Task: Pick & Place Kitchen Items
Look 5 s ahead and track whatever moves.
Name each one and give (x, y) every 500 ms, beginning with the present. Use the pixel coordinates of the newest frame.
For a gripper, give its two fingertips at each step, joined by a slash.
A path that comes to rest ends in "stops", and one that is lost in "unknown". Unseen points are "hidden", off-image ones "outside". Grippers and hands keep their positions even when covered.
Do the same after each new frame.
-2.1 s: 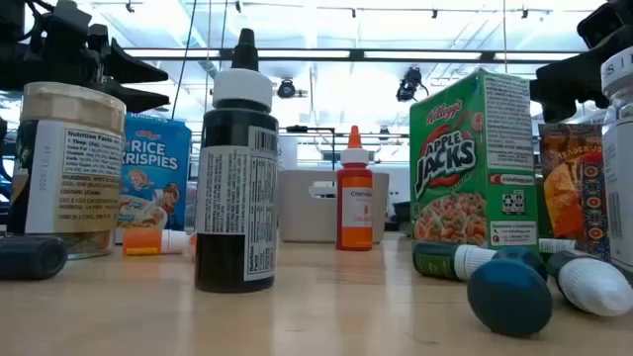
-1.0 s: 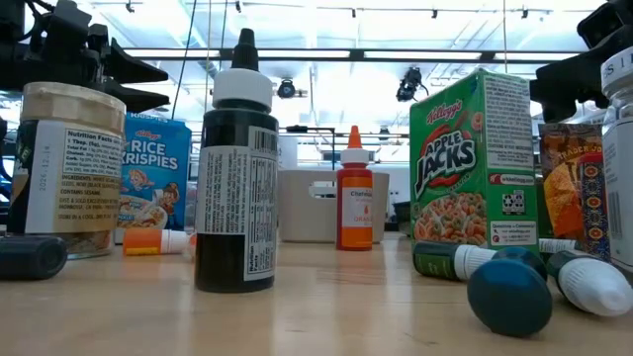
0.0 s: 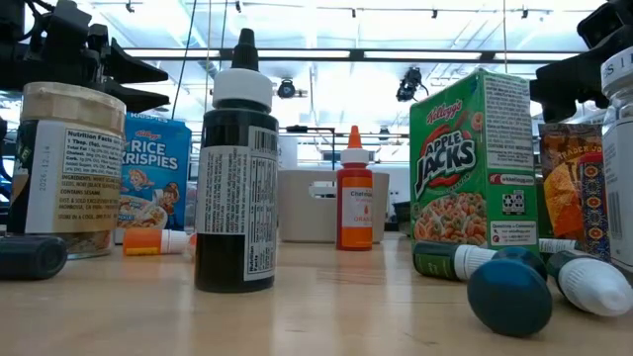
robot's left gripper: (168, 77)/(168, 100) (168, 74)/(169, 96) (168, 74)/(169, 96) (168, 74)/(169, 96) (166, 48)/(163, 62) (155, 31)/(126, 16) (154, 31)/(123, 4) (175, 35)/(162, 11) (204, 65)/(199, 51) (179, 116)/(173, 101) (159, 116)/(153, 103)
robot's right gripper: (536, 76)/(516, 90) (536, 76)/(516, 90) (536, 76)/(516, 90) (536, 76)/(516, 90) (536, 76)/(516, 90) (536, 75)/(515, 85) (515, 12)/(508, 23) outside outside/(457, 12) outside outside

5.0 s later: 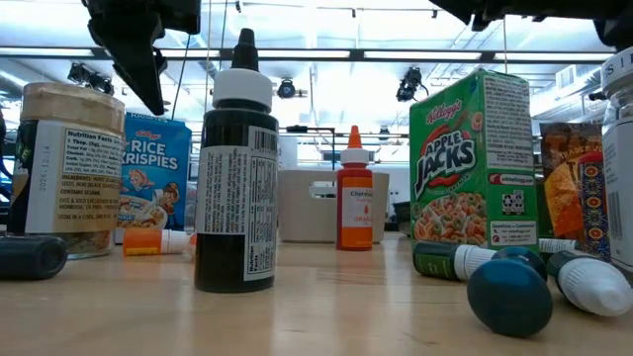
blue Rice Krispies box: (150, 179) (150, 179) (150, 179) (153, 170) (176, 118) (205, 101) (228, 124) hidden hidden hidden hidden
robot's left gripper: (159, 116)/(153, 103) (153, 132)/(148, 121) (148, 152)/(140, 141) (148, 155)/(141, 149) (178, 100)/(175, 96) (212, 82)/(210, 80) (230, 110)/(229, 109) (229, 161)/(228, 161) (231, 172)/(230, 173) (227, 170)/(225, 174) (222, 158)/(217, 169)
robot's right gripper: outside outside outside outside outside/(411, 0) outside/(411, 0) outside/(410, 3) (404, 2)/(407, 15) stops

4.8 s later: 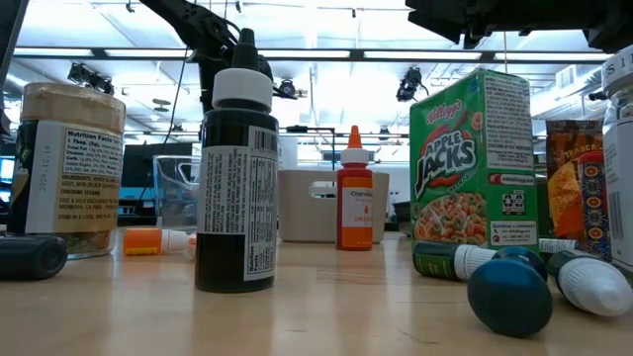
robot's left gripper: (226, 167)/(223, 173) (231, 147)/(226, 158) (249, 80)/(258, 72) (239, 57)/(255, 40) (240, 83)/(263, 65) (238, 107)/(268, 93) (236, 137)/(272, 129) (258, 105)/(294, 91) (230, 130)/(268, 121) (240, 133)/(278, 123) (224, 165)/(261, 159)
robot's right gripper: (404, 3)/(407, 18) (404, 3)/(407, 18) outside/(404, 10) outside outside outside outside outside stops

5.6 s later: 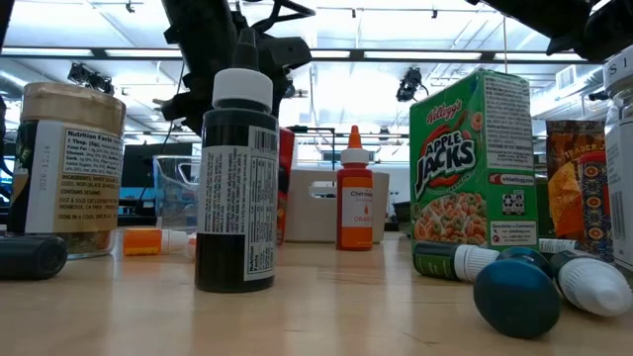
red cereal box: (251, 184) (251, 184) (251, 121) (241, 118) (231, 116) hidden hidden hidden (211, 196) stops
robot's left gripper: (241, 170)/(271, 164) (244, 169)/(261, 167) (244, 103)/(258, 93) (227, 59)/(235, 54) (227, 102)/(232, 101) (223, 142)/(225, 142) (233, 178)/(233, 180) (226, 184)/(229, 186) (210, 183)/(213, 187) (204, 177)/(206, 184) (205, 157)/(204, 167)

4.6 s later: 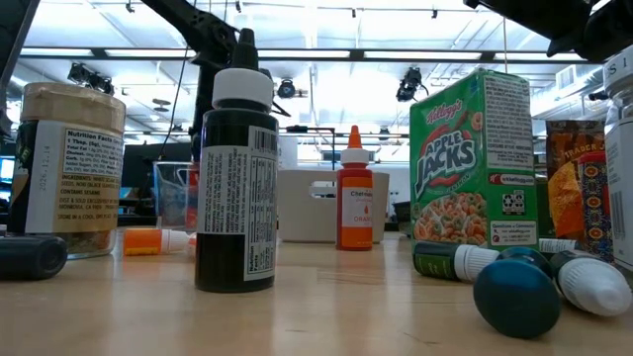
robot's left gripper: (203, 171)/(203, 179) (205, 156)/(204, 167) (211, 99)/(219, 104) (217, 33)/(223, 20) (246, 52)/(247, 38) (247, 49)/(246, 37) (247, 48)/(246, 38) (247, 48)/(246, 38) (248, 47)/(246, 37) (244, 55)/(246, 48) (241, 61)/(243, 55)
robot's right gripper: outside outside outside outside outside outside (454, 1)/(485, 61) (416, 25)/(441, 78) outside/(402, 14) outside/(419, 37) (430, 56)/(466, 88)

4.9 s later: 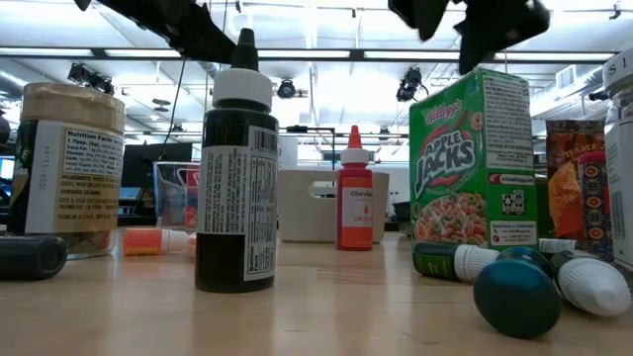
green Apple Jacks box: (473, 169) (474, 169) (473, 168) (474, 168) (467, 169) (469, 168) (469, 166) (468, 160) (433, 109) (363, 55) (323, 75)
robot's left gripper: (241, 61)/(243, 55) (241, 61)/(243, 54) (241, 61)/(243, 54) (241, 61)/(244, 54) (241, 61)/(244, 54) (241, 61)/(244, 54) (241, 61)/(244, 54) (241, 61)/(244, 54) (242, 60)/(244, 52) (251, 46)/(251, 36) (291, 53)/(288, 38)
robot's right gripper: (430, 42)/(467, 75) (432, 73)/(466, 106) (450, 60)/(481, 89) (440, 88)/(468, 113) (432, 90)/(460, 117) (443, 70)/(473, 100) (440, 96)/(470, 121) (455, 131)/(470, 147) (434, 70)/(442, 88) (348, 29)/(348, 41) (318, 58)/(317, 63)

